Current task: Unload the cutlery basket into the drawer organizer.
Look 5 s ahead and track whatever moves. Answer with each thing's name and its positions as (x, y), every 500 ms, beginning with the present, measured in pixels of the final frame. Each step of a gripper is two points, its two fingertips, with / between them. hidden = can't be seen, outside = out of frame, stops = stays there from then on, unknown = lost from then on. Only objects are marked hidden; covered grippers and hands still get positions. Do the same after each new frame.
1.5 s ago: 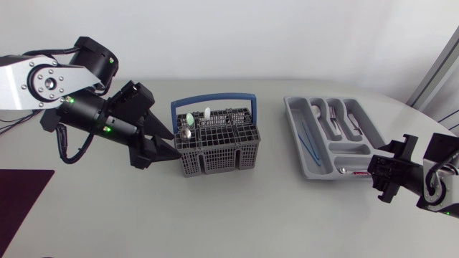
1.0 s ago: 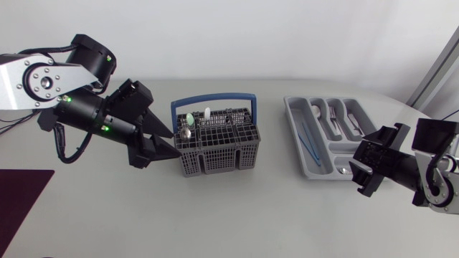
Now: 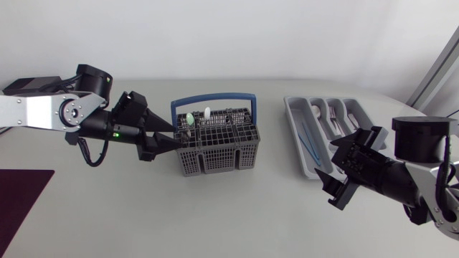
small metal spoon: (188, 143) (188, 143) (188, 143) (188, 143) (188, 143) (188, 143) (186, 138) (184, 132) (182, 126) (204, 112) (262, 90)
robot's left gripper: (176, 134)/(185, 154) (174, 126)/(183, 149) (165, 141)/(174, 169) (167, 149)/(174, 179) (171, 146)/(179, 175) (167, 145)/(176, 171) (168, 142)/(177, 168) (168, 144)/(176, 170) (169, 145)/(177, 171) stops
robot's right gripper: (314, 171)/(331, 144) (307, 172)/(325, 145) (239, 145)/(261, 125) (199, 141)/(221, 132) (184, 134)/(206, 129) (178, 134)/(194, 130) (180, 136)/(188, 134) (182, 136)/(182, 136) (176, 115)/(176, 115) (171, 101)/(171, 101) (259, 78)/(259, 78)

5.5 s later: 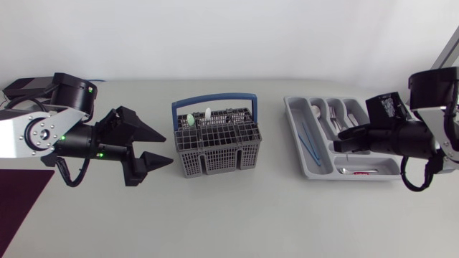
gray cutlery basket with blue handle: (217, 140) (217, 140) (217, 140) (217, 140) (217, 140) (216, 140) (216, 140) (215, 140) (209, 140) stops
small metal spoon: (346, 153) (345, 168) (356, 169) (360, 170) stops
robot's left gripper: (167, 145)/(175, 173) (168, 144)/(176, 173) (168, 144)/(177, 173) (173, 135)/(184, 159) (182, 139)/(187, 146) (184, 141)/(188, 145) (182, 154)/(185, 159) (186, 173)/(188, 179) (179, 163)/(182, 168) (168, 149)/(172, 153) (164, 136)/(168, 140)
robot's right gripper: (338, 136)/(338, 136) (354, 150)/(354, 150) (350, 163)/(364, 159) (300, 146)/(315, 138) (249, 128)/(250, 128) (247, 132)/(247, 132) (267, 107)/(267, 107) (247, 96)/(247, 96) (248, 110)/(248, 110) (251, 119)/(251, 119) (255, 137)/(255, 137)

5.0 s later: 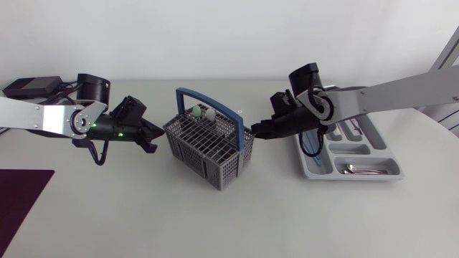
gray cutlery basket with blue handle: (209, 143) (206, 146) (204, 148) (204, 147) (204, 146) (204, 146) (195, 146) (193, 146) (192, 146) (191, 153) (206, 159)
white plastic spoon: (210, 123) (215, 128) (221, 132) (222, 132) (223, 130) (223, 130) (214, 130) (213, 130) (212, 132) (209, 140) (218, 154)
light green plastic spoon: (197, 119) (208, 120) (219, 122) (221, 121) (220, 119) (220, 119) (212, 120) (212, 120) (211, 121) (214, 130) (233, 147)
robot's left gripper: (164, 136)/(168, 140) (172, 125)/(176, 128) (191, 121)/(195, 125) (166, 125)/(170, 129) (163, 164)/(165, 171) (173, 185)/(174, 192) (164, 176)/(165, 183) (155, 174)/(157, 181) (159, 180)/(161, 188) (154, 178)/(155, 185) (162, 164)/(164, 169)
robot's right gripper: (255, 137)/(255, 137) (244, 146)/(244, 146) (227, 163)/(227, 163) (250, 126)/(250, 126) (248, 110)/(248, 110) (234, 112)/(234, 112) (229, 126)/(229, 126) (229, 108)/(229, 108) (221, 111)/(221, 111) (227, 123)/(227, 123) (248, 149)/(248, 149)

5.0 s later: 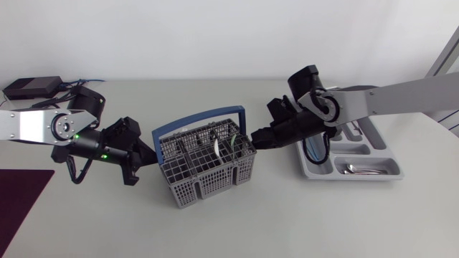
gray cutlery basket with blue handle: (206, 159) (214, 150) (210, 145) stops
white plastic spoon: (218, 154) (224, 150) (219, 145) (217, 143) (217, 143) (217, 143) hidden hidden hidden hidden hidden
robot's left gripper: (162, 164)/(164, 169) (178, 140)/(180, 145) (174, 133)/(176, 138) (155, 130)/(158, 134) (153, 127)/(162, 144) (194, 136)/(208, 160) (202, 125)/(221, 147) (208, 130)/(222, 145) (212, 137)/(220, 146) (214, 138)/(218, 144) (213, 135)/(218, 140)
robot's right gripper: (248, 149)/(248, 149) (257, 154)/(257, 154) (251, 150)/(251, 150) (264, 157)/(266, 156) (267, 157)/(288, 152) (268, 161)/(291, 153) stops

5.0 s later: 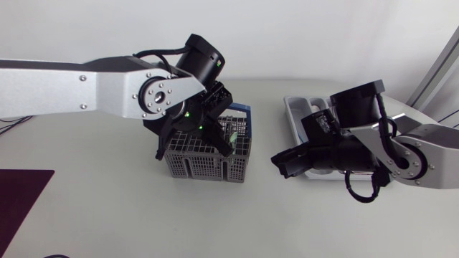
white plastic spoon: hidden (216, 139) hidden hidden (227, 116) (250, 124) (259, 126) (263, 124) (263, 123) (263, 124) (305, 144)
robot's left gripper: (213, 135)/(218, 140) (210, 123)/(215, 128) (209, 120)/(214, 126) (208, 110)/(213, 115) (211, 104)/(218, 109) (242, 108)/(248, 111) (247, 110)/(253, 113) (250, 108)/(257, 111) (252, 109)/(258, 112) (245, 107)/(265, 115) (213, 81)/(240, 91)
robot's right gripper: (271, 162)/(293, 152) (270, 164)/(293, 155) (273, 162)/(295, 152) (273, 165)/(296, 155) (280, 145)/(306, 129) (261, 144)/(290, 119) (250, 148)/(271, 128) (250, 129)/(266, 116) (257, 119)/(260, 116) (257, 121)/(259, 119) (297, 139)/(298, 138)

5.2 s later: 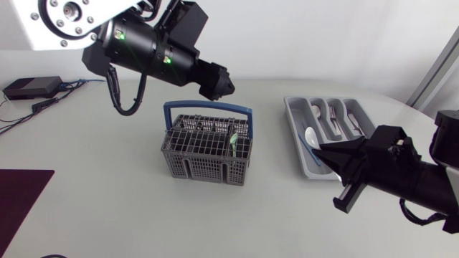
white plastic spoon: (322, 153) (343, 157) (356, 161) (358, 166) (359, 171) (359, 172) (359, 172) (359, 172) hidden hidden hidden
robot's left gripper: (213, 86)/(240, 101) (216, 118)/(238, 141) (220, 126)/(241, 149) (222, 132)/(242, 155) (226, 134)/(246, 159) (226, 122)/(248, 148) (224, 131)/(244, 155) (226, 134)/(242, 153) (230, 137)/(237, 145) (232, 140)/(236, 145) (233, 133)/(236, 137)
robot's right gripper: (312, 151)/(313, 149) (340, 166)/(341, 164) (353, 161)/(353, 159) (352, 169)/(352, 167) (355, 171)/(356, 147) (354, 148)/(368, 120) (331, 149)/(353, 125) (320, 153)/(342, 137) (319, 156)/(340, 139) (318, 160)/(339, 143) (317, 160)/(338, 142)

